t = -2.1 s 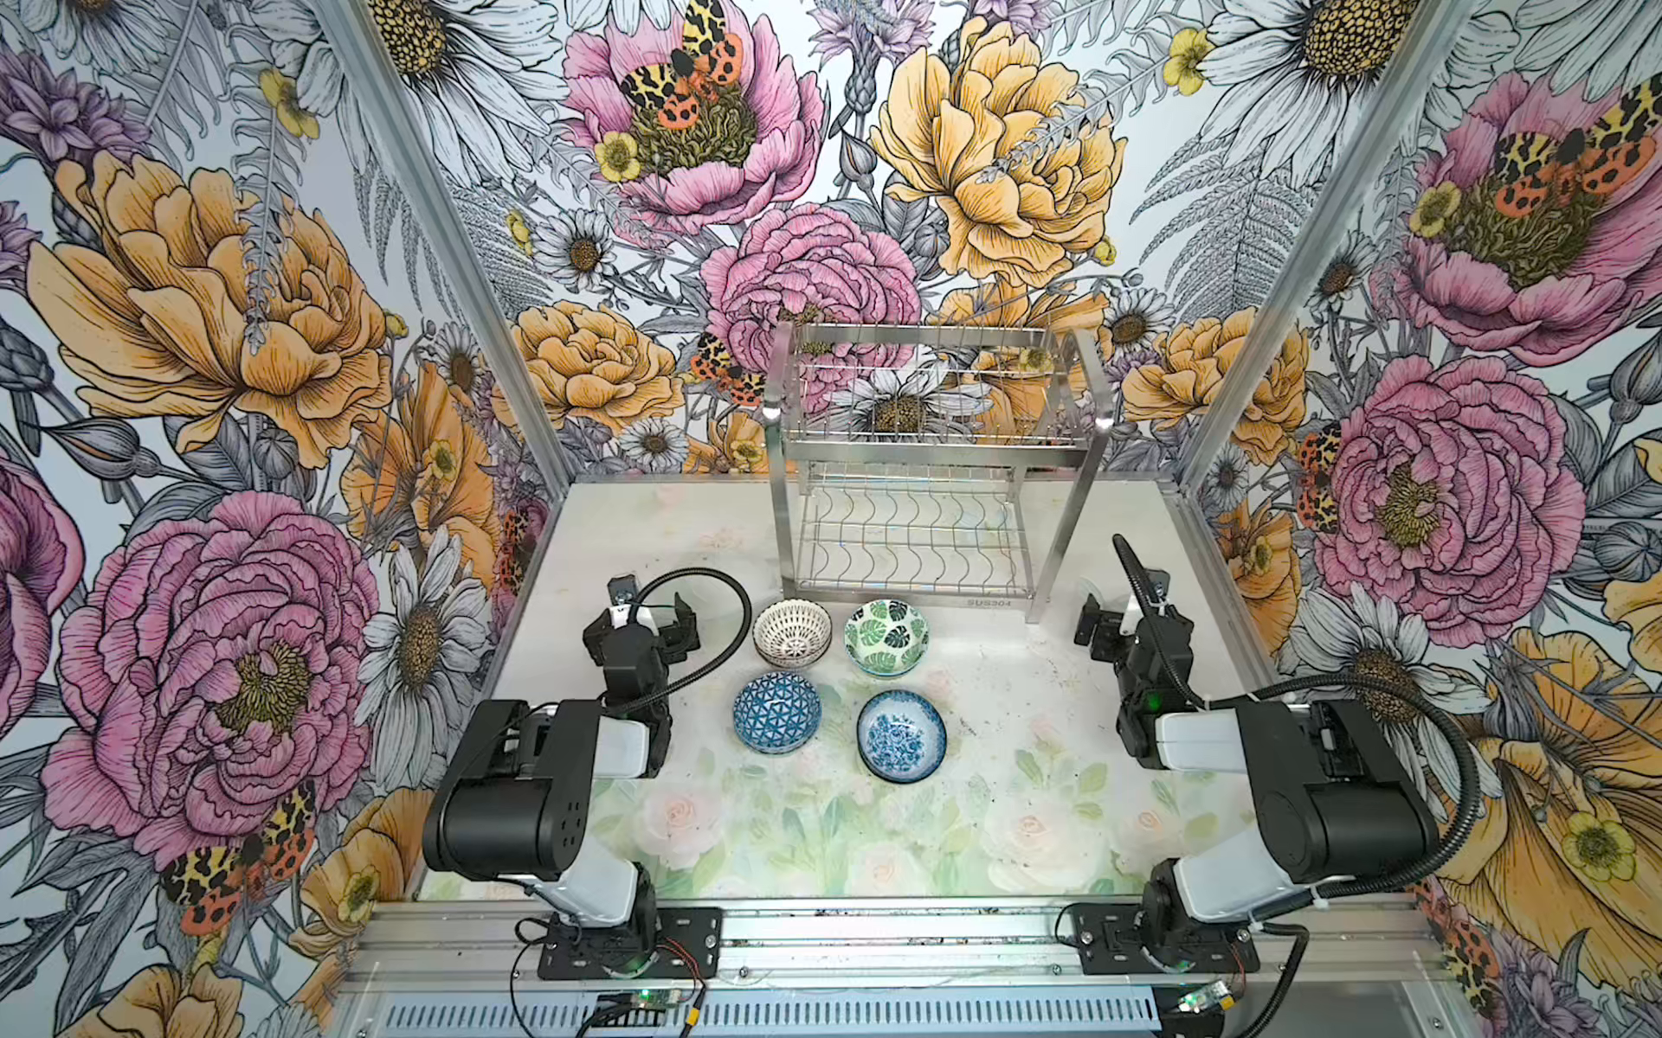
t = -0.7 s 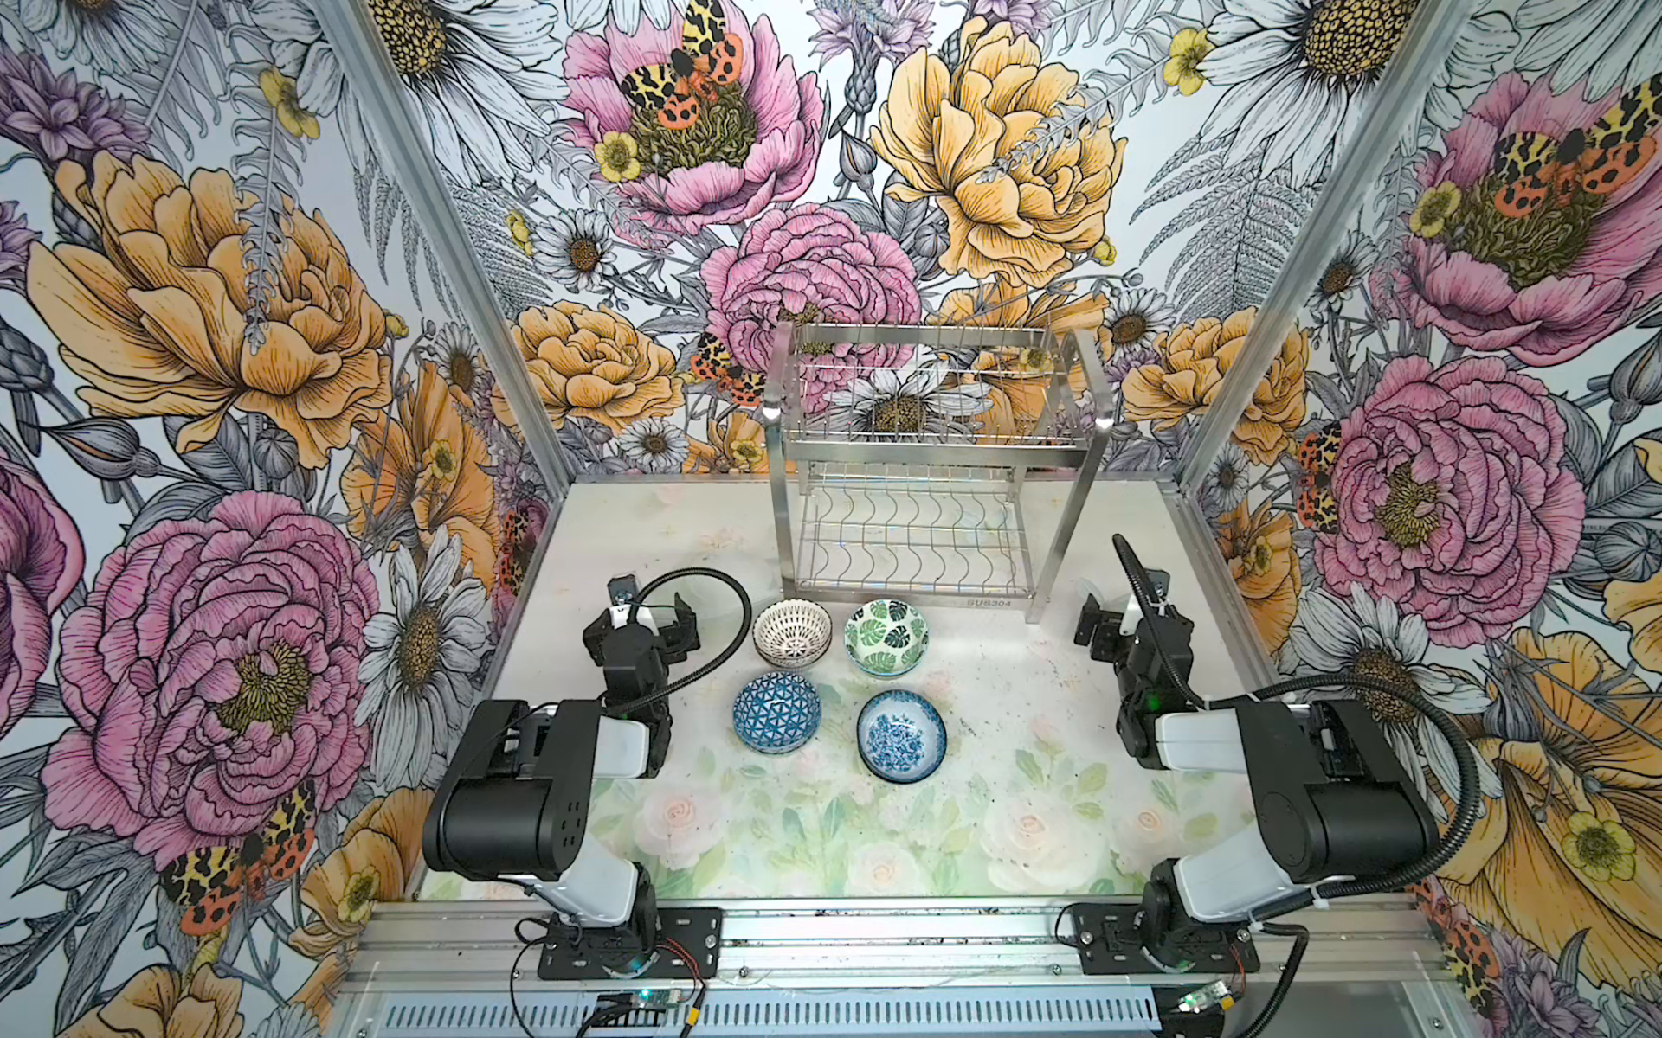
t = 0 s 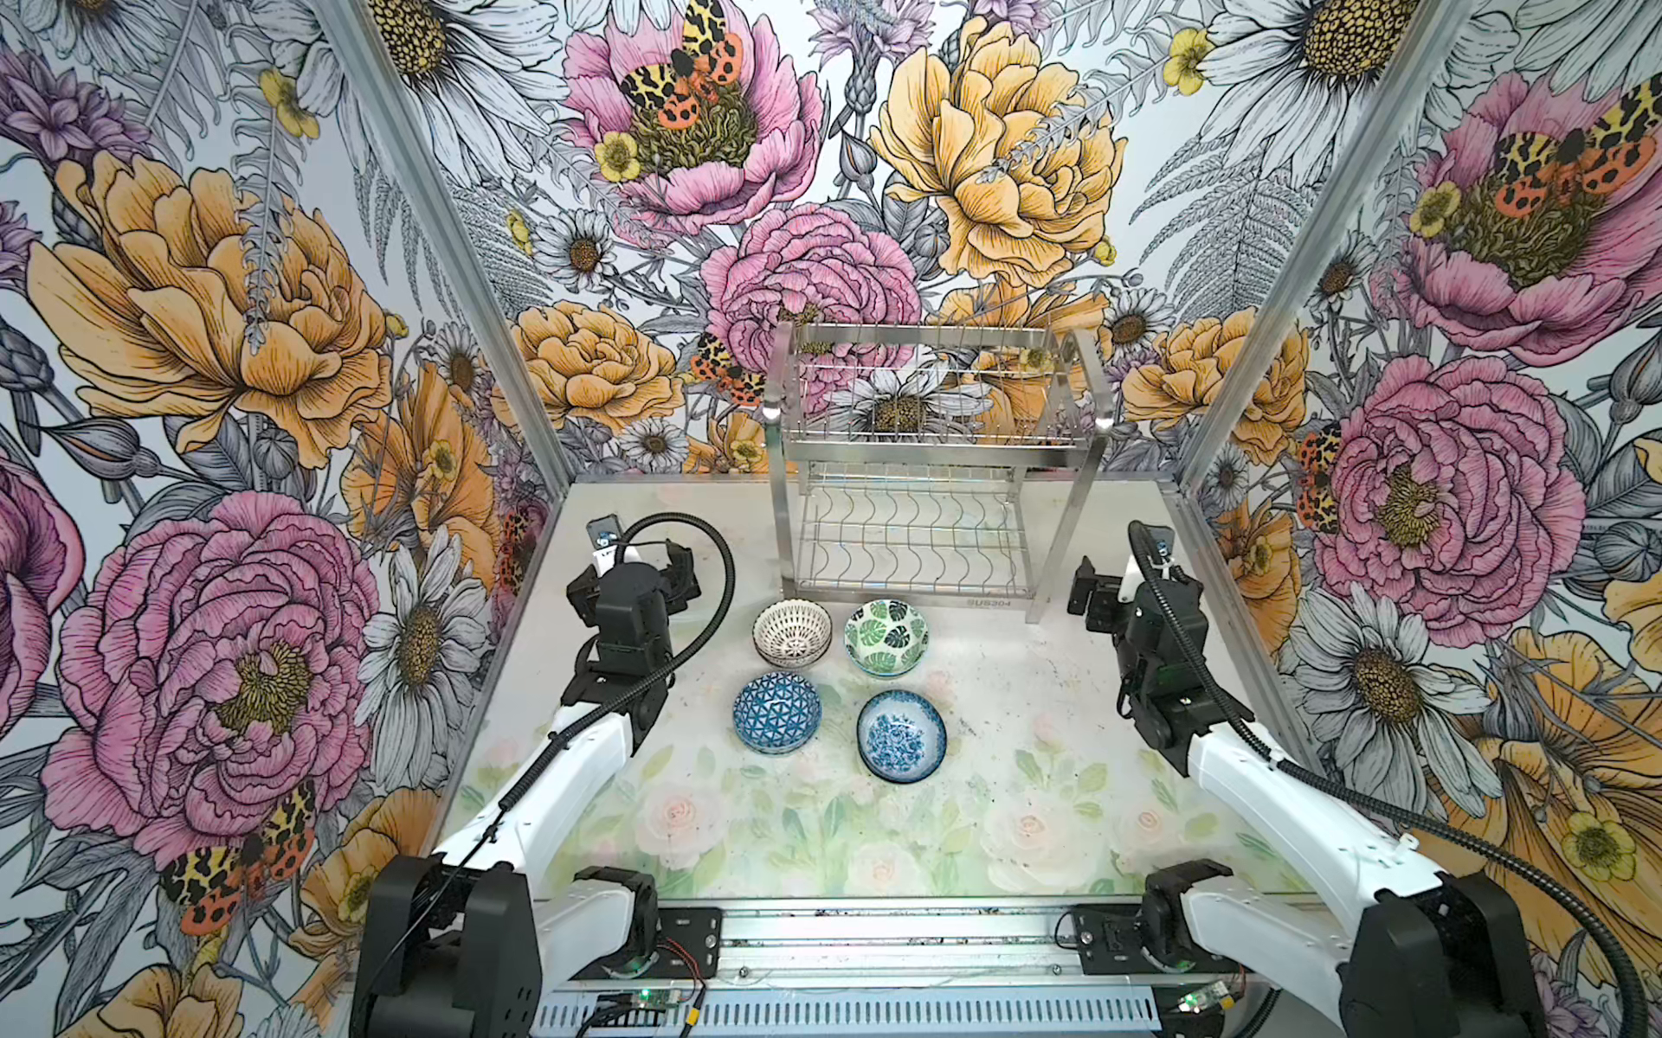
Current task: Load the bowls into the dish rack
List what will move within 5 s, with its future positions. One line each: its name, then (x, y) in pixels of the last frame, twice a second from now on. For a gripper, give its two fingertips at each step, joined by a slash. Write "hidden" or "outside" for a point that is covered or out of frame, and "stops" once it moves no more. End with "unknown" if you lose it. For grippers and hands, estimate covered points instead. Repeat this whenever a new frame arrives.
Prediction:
white bowl with brown pattern: (792, 631) (792, 631) (792, 631) (794, 631) (796, 631) (796, 631) (793, 631) (794, 631) (791, 620) (807, 600) (842, 593)
left gripper: (579, 573)/(678, 545) (685, 593)/(736, 580) (733, 612)/(764, 605) (751, 624)/(776, 617) (757, 631)/(780, 622) (758, 634)/(782, 623) (758, 635)/(782, 625) (761, 638)/(777, 630) (759, 627)/(774, 619) (772, 603)/(787, 595) (802, 591)/(815, 583)
right gripper: (1080, 563)/(1179, 576) (1048, 574)/(1116, 580) (1032, 584)/(1087, 586) (1026, 589)/(1078, 589) (1026, 589)/(1078, 589) (1026, 589)/(1078, 589) (1026, 589)/(1078, 589) (1026, 589)/(1078, 589) (1021, 587)/(1071, 587) (973, 577)/(1012, 583) (909, 571)/(932, 582)

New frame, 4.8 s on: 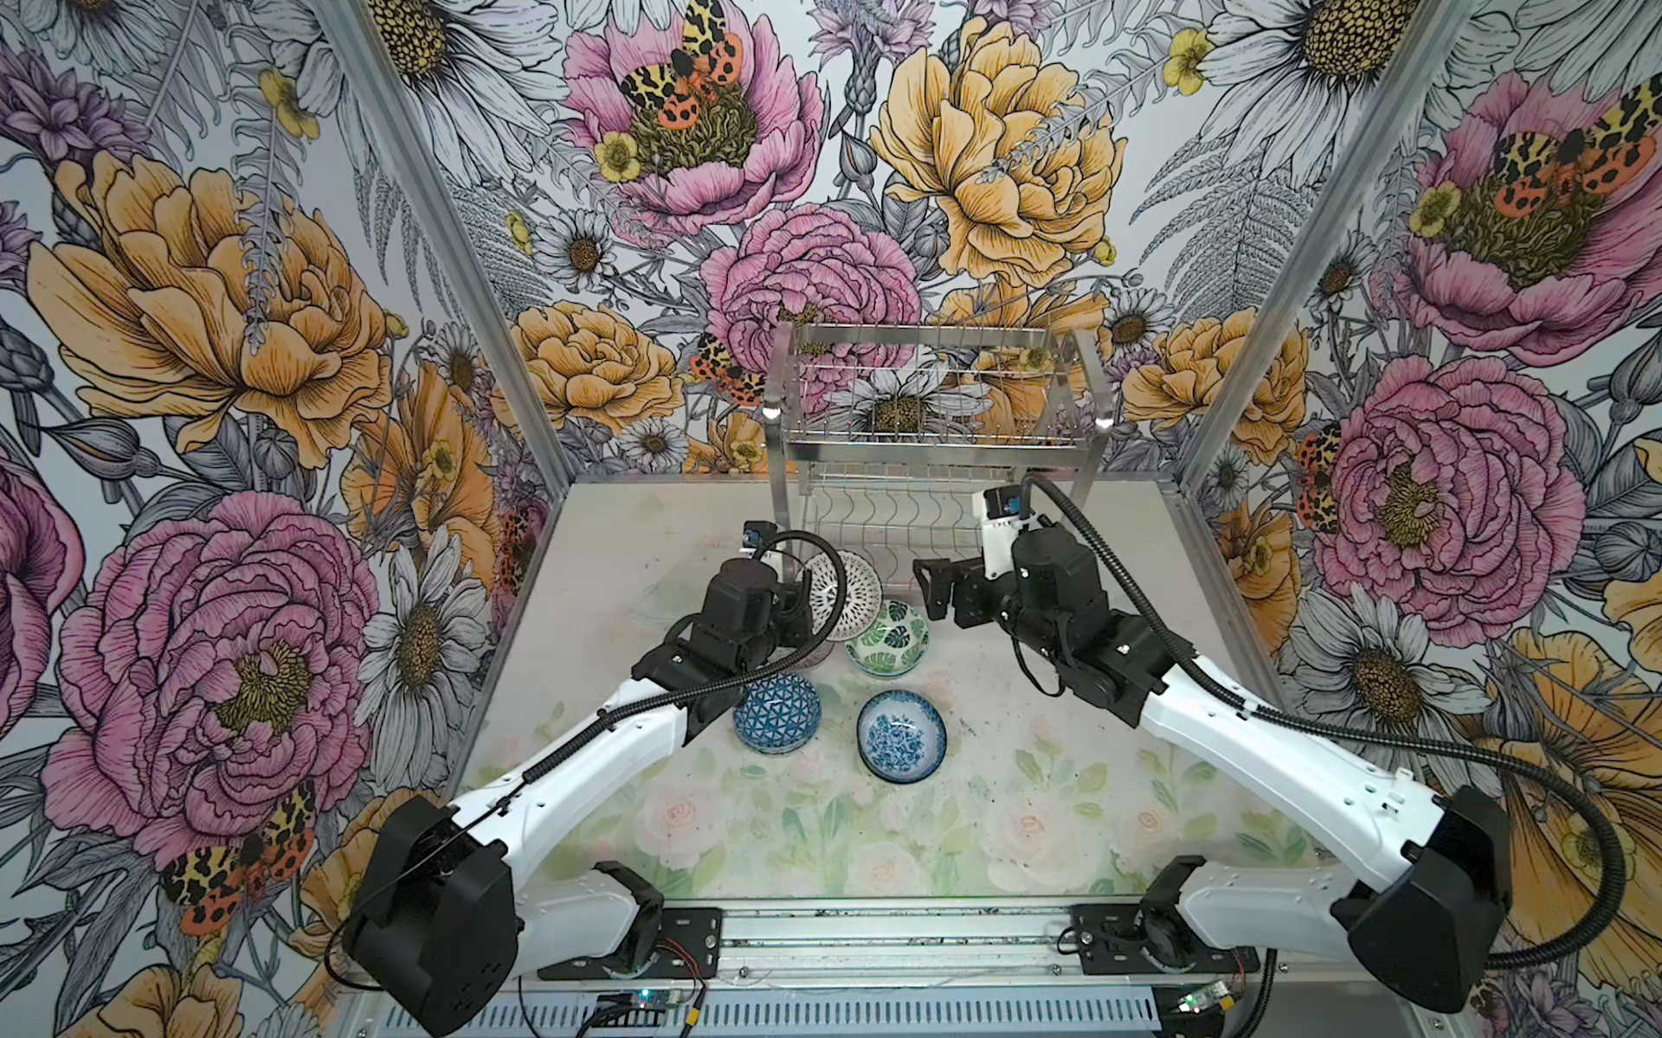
white bowl with brown pattern: (836, 594) (852, 592) (867, 589) (903, 581) hidden (956, 519) (971, 505) (984, 494) stops
left gripper: (797, 592)/(810, 584) (810, 589)/(823, 583) (823, 586)/(836, 581) (771, 564)/(797, 558) (744, 557)/(776, 549) stops
right gripper: (914, 566)/(938, 581) (902, 579)/(923, 583) (891, 592)/(909, 584) (916, 578)/(933, 572) (939, 557)/(955, 552) (963, 520)/(979, 516) (983, 488)/(999, 484) (989, 477)/(1005, 472) stops

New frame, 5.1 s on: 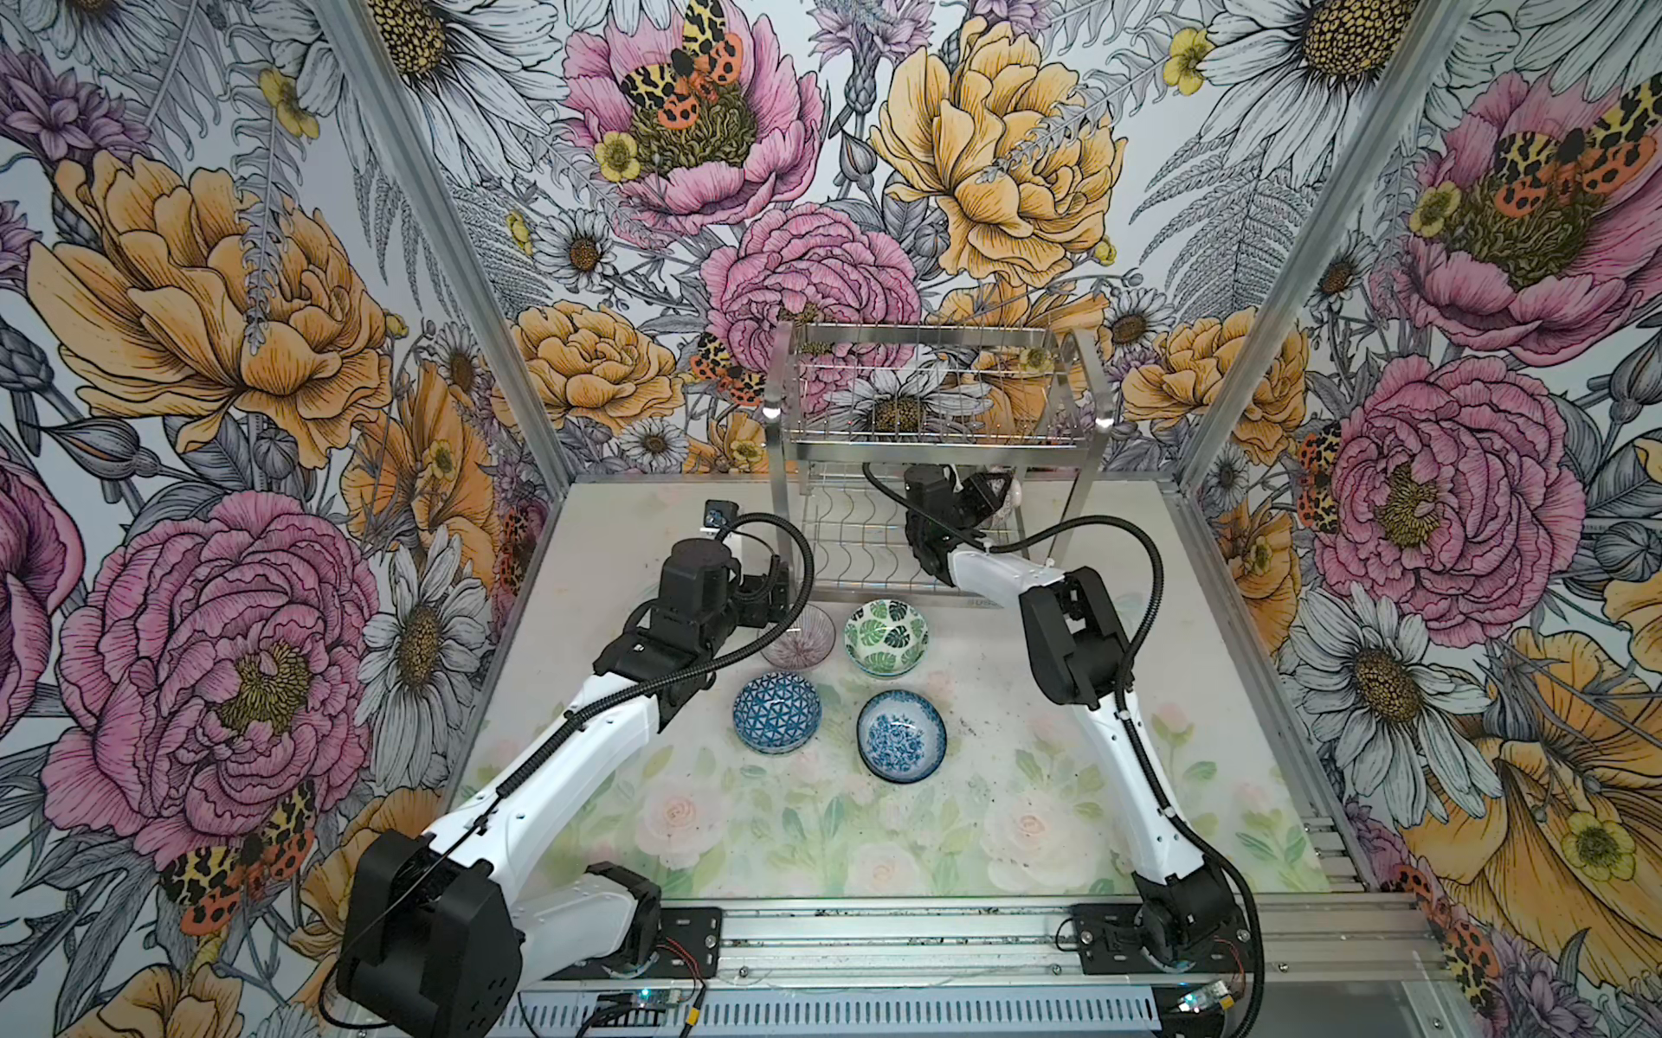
left gripper: (748, 566)/(779, 558) (751, 569)/(782, 561) (758, 576)/(789, 568) (787, 594)/(818, 589) (840, 623)/(866, 612) (847, 634)/(870, 624) (847, 638)/(870, 628) (849, 638)/(870, 628) (854, 636)/(867, 628) (851, 630)/(864, 622) (844, 604)/(857, 596)
right gripper: (987, 475)/(1013, 477) (984, 471)/(1019, 486) (976, 488)/(1008, 514) (930, 563)/(963, 561) (971, 576)/(1008, 576) (982, 577)/(1021, 577) stops

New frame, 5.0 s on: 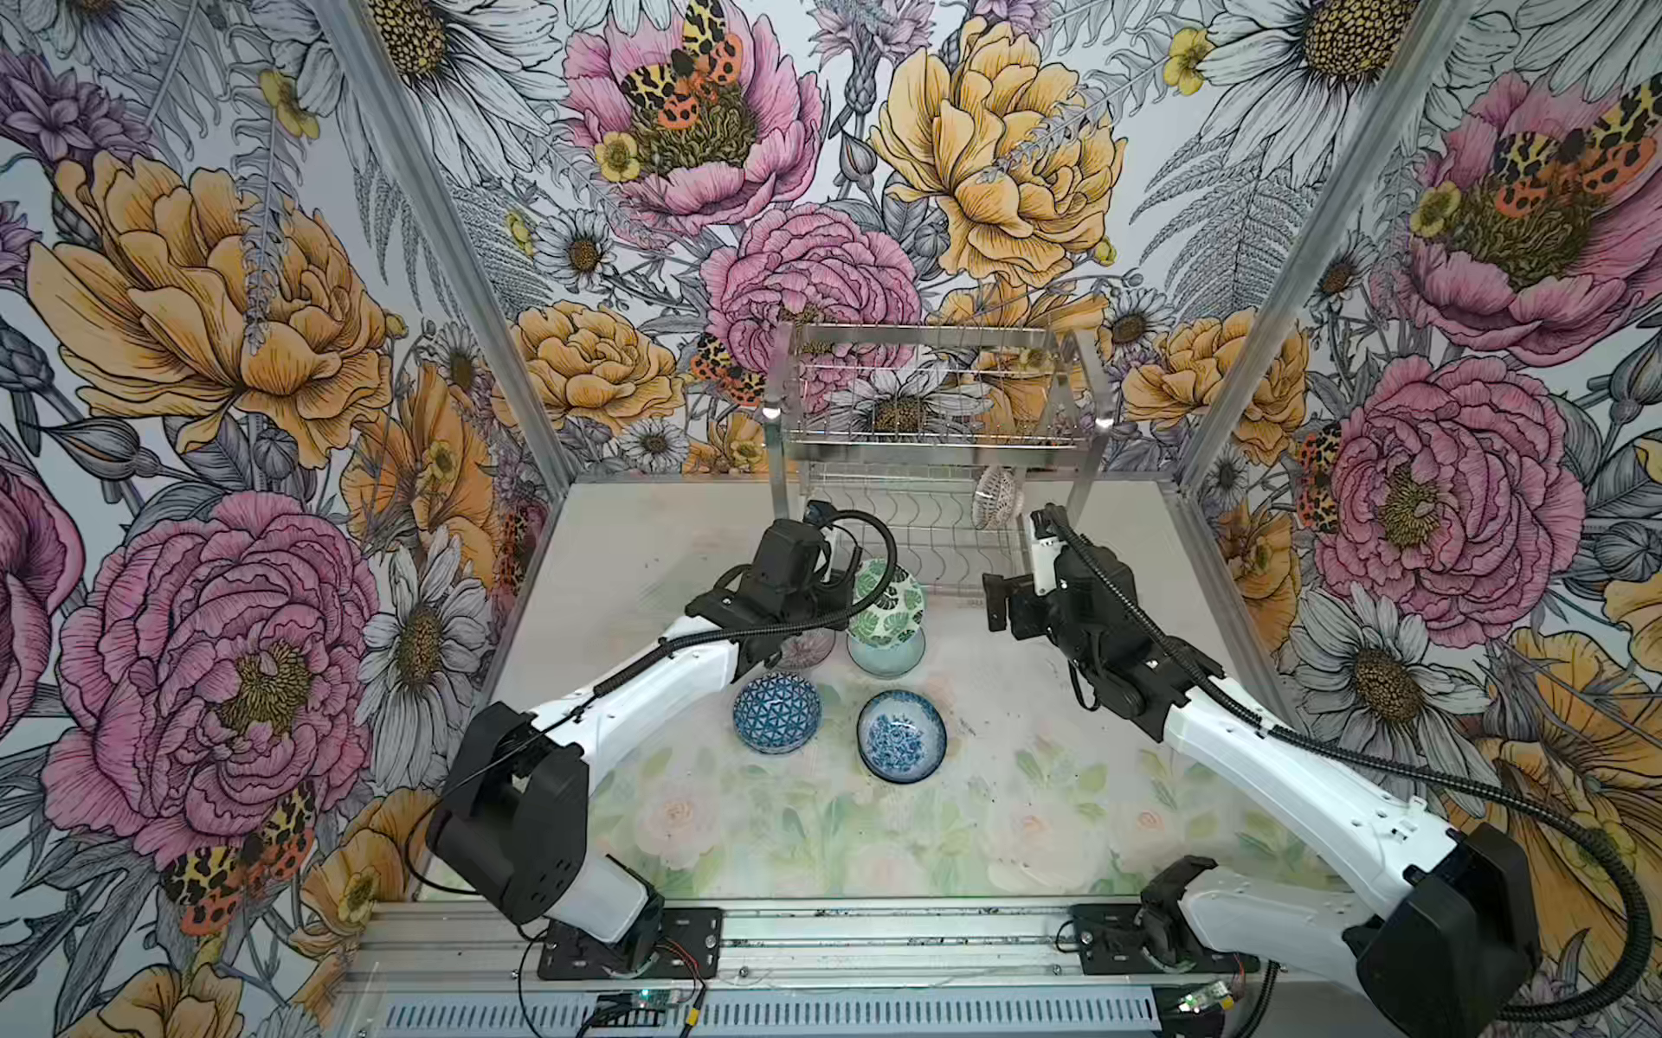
green leaf-patterned bowl: (883, 605) (891, 579) (898, 579) (914, 577) (950, 573) hidden hidden hidden hidden hidden hidden
left gripper: (844, 602)/(857, 594) (847, 573)/(860, 566) (854, 571)/(867, 563) (843, 572)/(862, 564) (801, 573)/(832, 568) (768, 573)/(799, 566) (764, 576)/(795, 568) stops
right gripper: (987, 579)/(1026, 581) (935, 568)/(953, 589) (909, 573)/(925, 592) (935, 581)/(944, 589) (978, 571)/(991, 572) (1002, 541)/(1017, 539) (996, 526)/(1012, 524) (1015, 522)/(1031, 520) (1010, 532)/(1026, 530) (1005, 528)/(1029, 534) (1013, 514)/(1042, 519)

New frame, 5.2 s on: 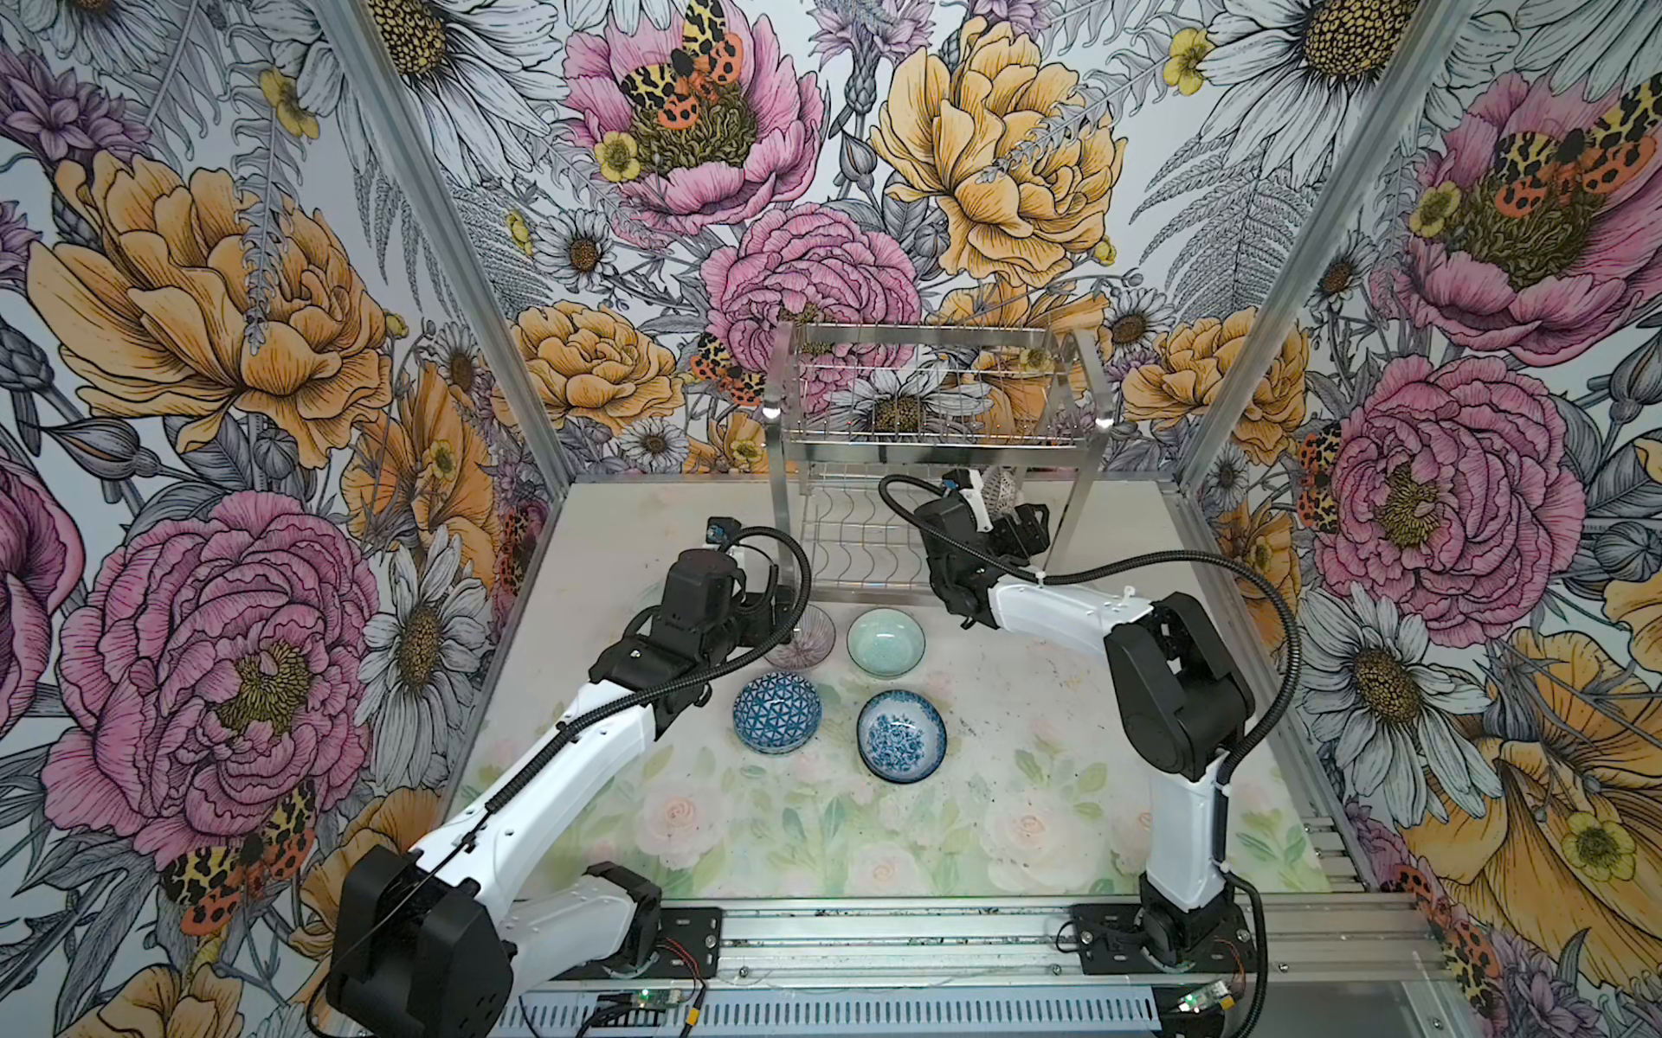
dark blue patterned bowl: (776, 711) (776, 711) (776, 711) (776, 711) (781, 708) (788, 703) (786, 705) (781, 708) (781, 702) (792, 674) (803, 645)
left gripper: (758, 589)/(789, 581) (751, 633)/(784, 623) (758, 680)/(789, 672) (747, 706)/(778, 698) (746, 714)/(771, 706) (751, 713)/(770, 705) (747, 711)/(764, 703) (743, 710)/(757, 702) (744, 704)/(757, 696) (756, 671)/(769, 663) (767, 638)/(780, 630)
right gripper: (1015, 509)/(1047, 514) (989, 527)/(1021, 524) (938, 581)/(971, 571) (938, 584)/(971, 573) (938, 584)/(971, 573) (941, 581)/(974, 572) (945, 576)/(979, 571) (945, 577)/(979, 571) (943, 579)/(976, 572) (923, 581)/(954, 578) (903, 583)/(932, 585)

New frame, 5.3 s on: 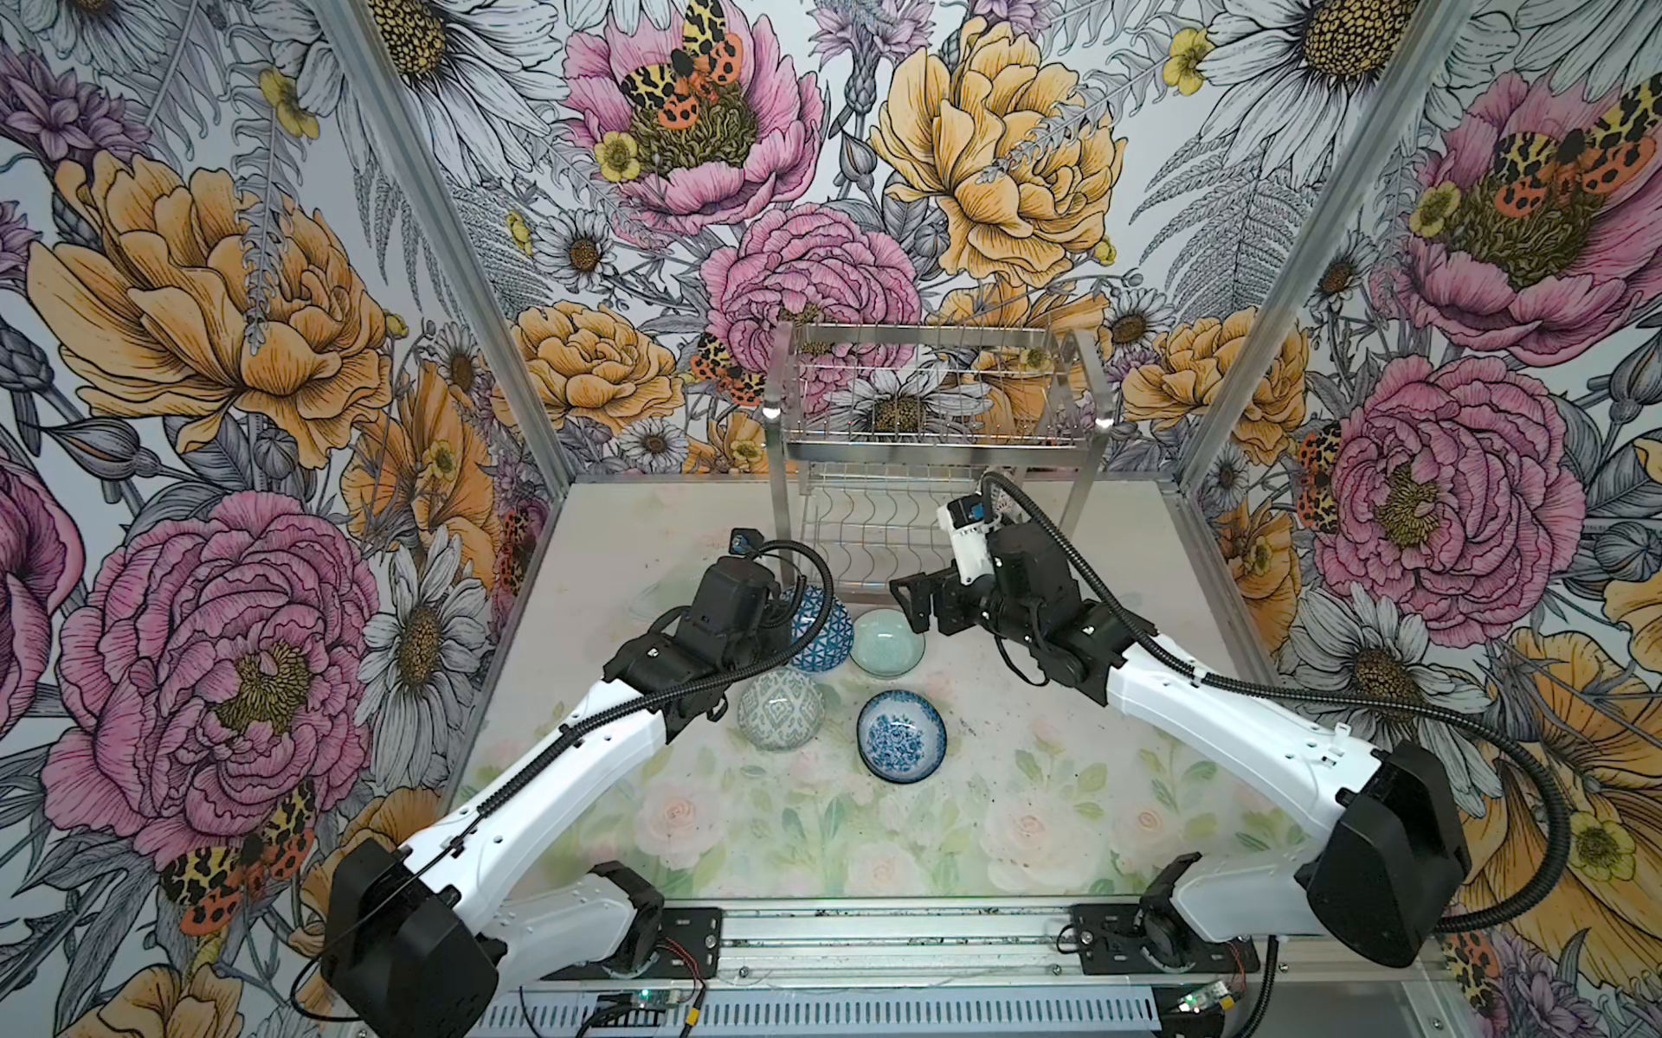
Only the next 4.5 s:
dark blue patterned bowl: (810, 628) (822, 616) (830, 609) (847, 608) (917, 566) hidden hidden hidden hidden hidden
left gripper: (774, 618)/(787, 610) (786, 603)/(799, 595) (794, 593)/(810, 584) (783, 585)/(812, 573) (725, 580)/(756, 572) stops
right gripper: (891, 584)/(919, 589) (850, 596)/(875, 610) (846, 606)/(863, 620) (865, 604)/(876, 612) (931, 557)/(947, 552) (944, 515)/(959, 510) (951, 488)/(967, 483) (953, 474)/(969, 469) (949, 476)/(967, 471) (943, 470)/(976, 480)

